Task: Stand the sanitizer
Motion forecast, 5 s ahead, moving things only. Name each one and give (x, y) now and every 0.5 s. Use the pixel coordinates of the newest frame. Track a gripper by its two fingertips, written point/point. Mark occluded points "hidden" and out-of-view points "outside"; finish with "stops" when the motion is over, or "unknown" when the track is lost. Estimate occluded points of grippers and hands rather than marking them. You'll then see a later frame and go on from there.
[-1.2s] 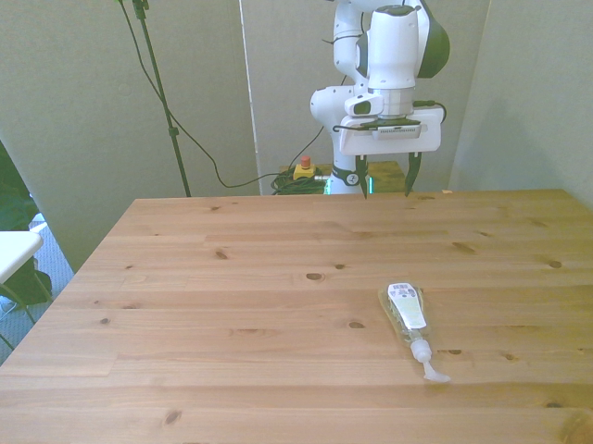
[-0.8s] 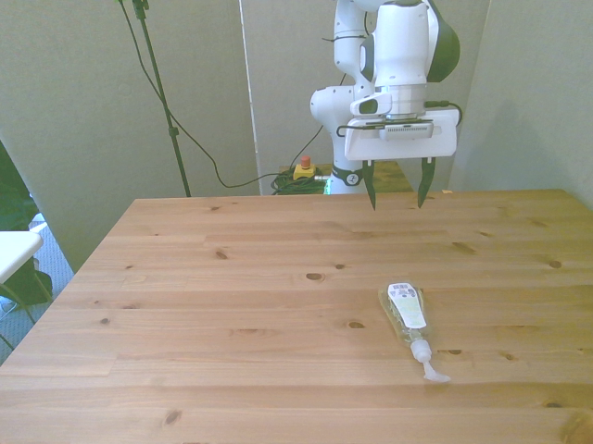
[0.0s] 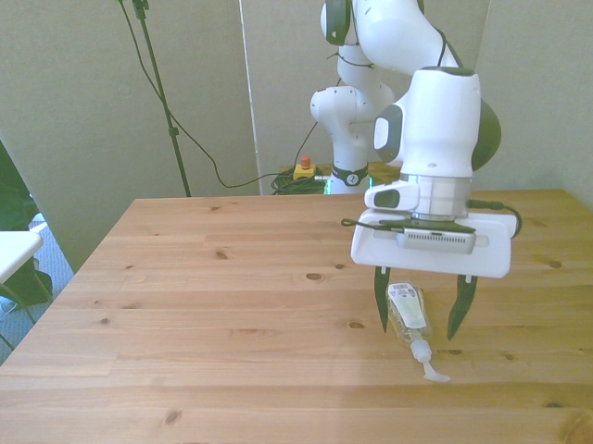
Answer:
clear sanitizer pump bottle: (410, 322) (410, 322) (409, 322) (405, 322) (412, 321) (425, 320) (414, 290) (412, 280) stops
white gripper with black fingers: (385, 332)/(449, 339) (390, 373)/(452, 383) (387, 366)/(444, 375) (387, 366)/(420, 372) (398, 347)/(422, 352) (415, 314)/(441, 321) (411, 262)/(434, 268) (408, 253)/(428, 258) (404, 249)/(427, 255) (403, 247)/(447, 255) (379, 221)/(426, 227)

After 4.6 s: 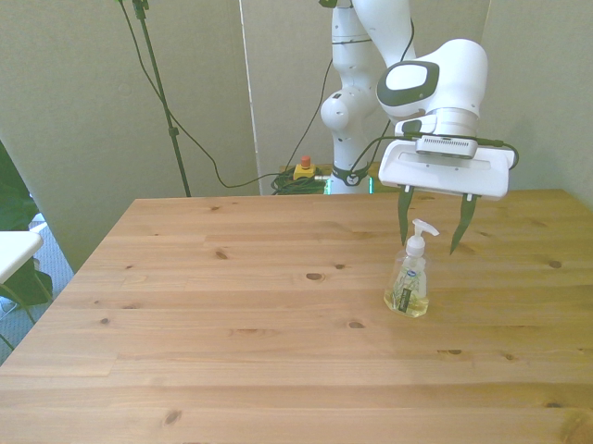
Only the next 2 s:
white gripper with black fingers: (403, 245)/(450, 254) (373, 215)/(420, 220) (412, 224)/(457, 221) (426, 228)/(467, 223) (437, 231)/(475, 224)

